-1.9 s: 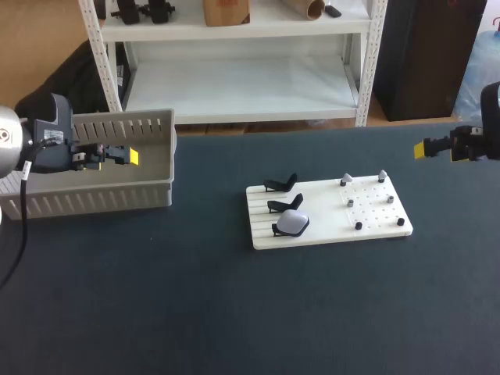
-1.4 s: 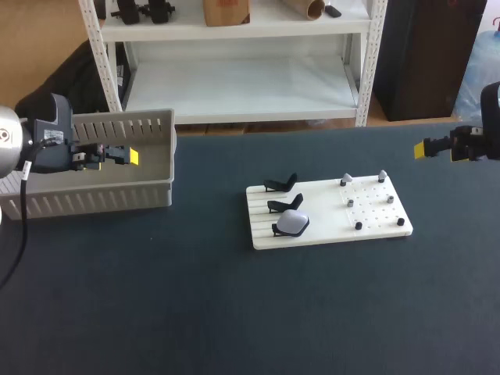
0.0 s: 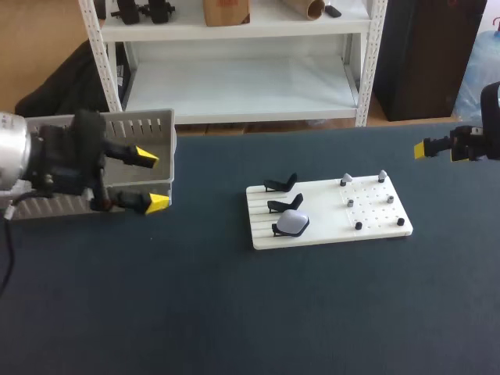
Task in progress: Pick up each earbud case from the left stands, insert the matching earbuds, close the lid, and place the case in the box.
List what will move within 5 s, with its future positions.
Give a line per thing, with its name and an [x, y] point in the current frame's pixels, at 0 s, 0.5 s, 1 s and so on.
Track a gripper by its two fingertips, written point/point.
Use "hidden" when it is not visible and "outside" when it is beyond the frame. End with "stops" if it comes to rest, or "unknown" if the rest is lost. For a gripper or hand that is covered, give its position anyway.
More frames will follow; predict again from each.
robot's left gripper: [155, 163]/[165, 199] [202, 185]/[218, 222] [246, 200]/[259, 236] [269, 209]/[281, 244] [274, 207]/[286, 243] [270, 206]/[282, 242] [277, 211]/[284, 235] [282, 214]/[288, 233] [288, 217]/[293, 232] [290, 219]/[294, 232] [292, 221]/[294, 230]

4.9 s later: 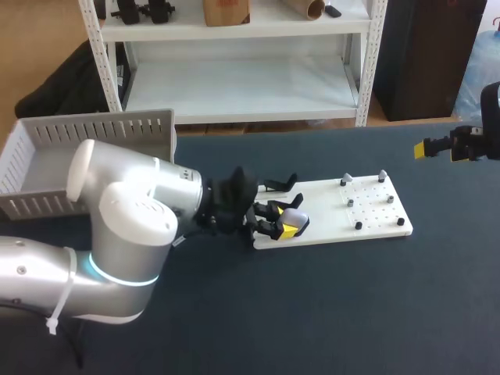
lavender earbud case: [293, 220] [291, 206] [291, 190] [305, 173] [319, 160] [326, 161] [323, 162] [305, 162] [287, 148] [275, 139] [271, 136]
robot's left gripper: [292, 221]/[294, 230] [293, 216]/[295, 224] [289, 191]/[292, 200] [307, 174]/[310, 183] [318, 159]/[322, 168] [328, 165]/[331, 174] [327, 167]/[330, 177] [307, 166]/[310, 175] [291, 151]/[292, 160] [278, 141]/[280, 149] [274, 139]/[277, 147]
robot's right gripper: [418, 153]/[452, 157] [418, 153]/[452, 157] [417, 155]/[451, 158] [368, 172]/[402, 171] [343, 179]/[377, 176] [336, 174]/[370, 171] [335, 163]/[369, 159] [364, 159]/[397, 147] [380, 163]/[416, 147] [380, 170]/[417, 154] [386, 177]/[424, 159]

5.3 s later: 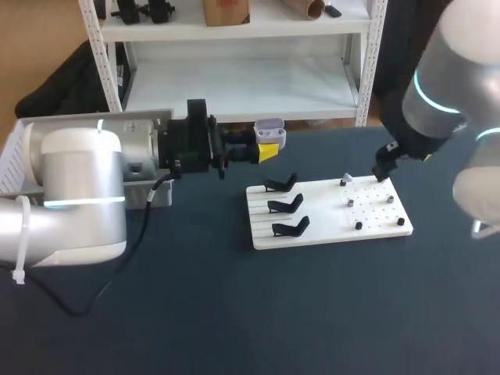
lavender earbud: hidden [383, 175] [383, 175] hidden hidden hidden hidden hidden hidden [381, 153] [382, 153]
robot's right gripper: [383, 178]/[421, 157] [381, 179]/[405, 166] [375, 182]/[396, 169] [377, 183]/[394, 173] [379, 182]/[395, 173] [378, 181]/[391, 175] [380, 183]/[392, 176] [383, 180]/[389, 177] [380, 162]/[387, 158] [373, 157]/[380, 153] [378, 156]/[386, 152]

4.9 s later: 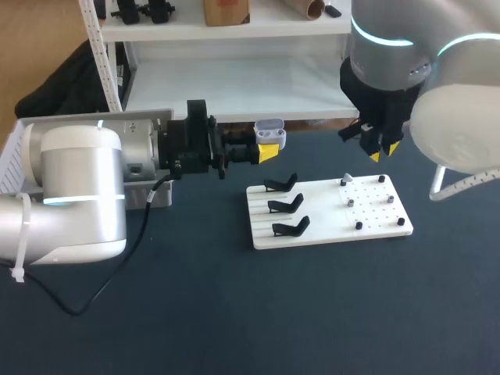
lavender earbud: [384, 152] [378, 155] [340, 141] [320, 131] [297, 129] [275, 126] [268, 127] [272, 130] [274, 132] stops
robot's right gripper: [377, 155]/[386, 151] [374, 157]/[383, 154] [338, 146]/[348, 146] [320, 135]/[330, 135] [290, 133]/[300, 134] [276, 127]/[286, 127] [272, 127]/[282, 127] [276, 131]/[286, 131] [276, 132]/[285, 132] [276, 136]/[285, 136] [269, 129]/[288, 128]

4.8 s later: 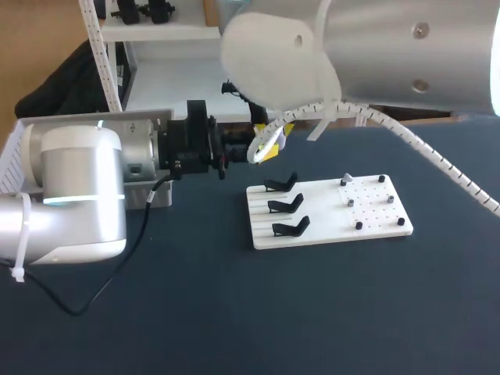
robot's right gripper: [272, 132]/[287, 132] [279, 135]/[316, 131] [300, 141]/[354, 137] [333, 152]/[386, 157] [322, 168]/[369, 174] [327, 167]/[368, 184] [330, 171]/[370, 190] [332, 171]/[364, 185] [340, 177]/[357, 185] [342, 179]/[356, 186] [344, 180]/[352, 184]

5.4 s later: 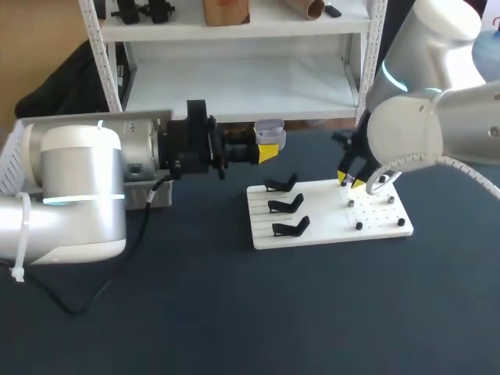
lavender earbud: [348, 179] [348, 179] [348, 179] [349, 173] [351, 157] [342, 140] [312, 132] [277, 132] [277, 125] [274, 127] [273, 128]
robot's right gripper: [344, 182]/[353, 186] [344, 182]/[356, 187] [345, 183]/[352, 186] [345, 176]/[352, 179] [351, 158]/[359, 159] [337, 141]/[347, 142] [306, 135]/[316, 134] [271, 135]/[279, 132] [271, 125]/[278, 121] [266, 122]/[274, 119] [263, 133]/[271, 129]

